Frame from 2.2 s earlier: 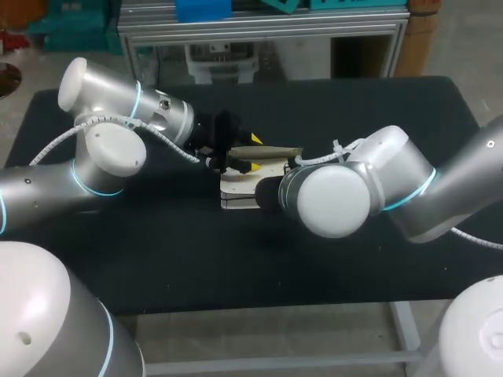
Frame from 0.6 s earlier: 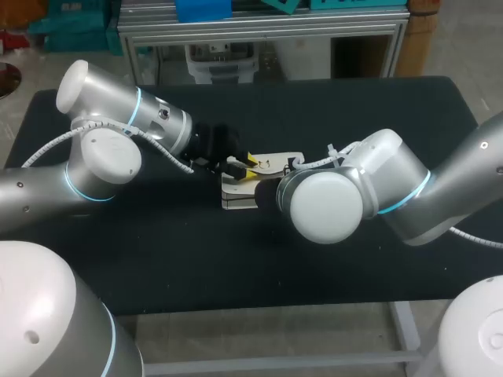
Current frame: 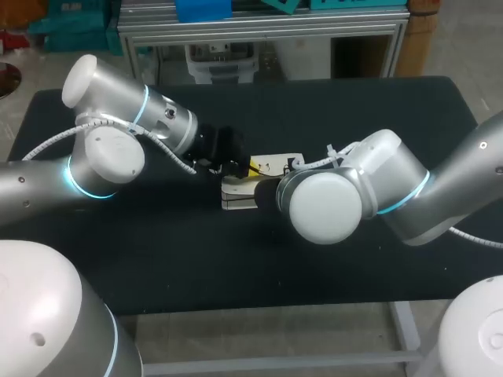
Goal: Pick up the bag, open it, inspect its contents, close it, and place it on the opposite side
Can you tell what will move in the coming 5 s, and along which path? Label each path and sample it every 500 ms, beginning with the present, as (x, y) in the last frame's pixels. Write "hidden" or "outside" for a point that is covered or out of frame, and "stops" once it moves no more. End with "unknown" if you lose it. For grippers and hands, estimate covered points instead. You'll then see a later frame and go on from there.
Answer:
robot's left gripper: (253, 170) (250, 173) (251, 172) (247, 172) (254, 174) (249, 169) (250, 169) (250, 164) (238, 155) (232, 147) (226, 141)
robot's right gripper: (289, 186) (288, 187) (288, 186) (288, 186) (288, 186) (288, 186) (288, 186) (288, 186) (285, 183) (297, 170) (310, 157)

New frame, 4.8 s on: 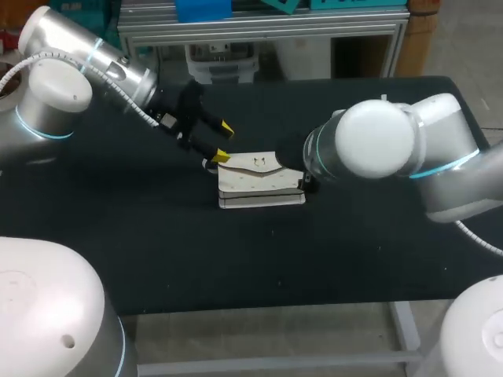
robot's left gripper: (225, 143) (227, 132) (219, 133) (219, 134) (228, 138) (215, 143) (216, 146) (217, 164) (225, 164) stops
robot's right gripper: (307, 159) (312, 156) (315, 136) (320, 134) (317, 138) (328, 141) (325, 150) (313, 154) (302, 156) (295, 161) (296, 163)

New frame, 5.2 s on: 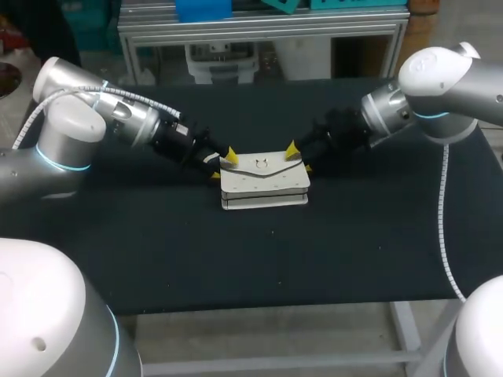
small white purse: (264, 180) (266, 181) (266, 182) (266, 182) (266, 182) (269, 181) (263, 177) (245, 168) (205, 154) (159, 138) (129, 125)
robot's left gripper: (228, 166) (228, 170) (230, 168) (231, 168) (227, 170) (230, 181) (225, 174) (218, 168) (167, 153) (119, 134) (93, 120)
robot's right gripper: (297, 162) (299, 166) (302, 164) (302, 165) (329, 154) (354, 148) (362, 142) (367, 138) (405, 116) (421, 105) (424, 95)

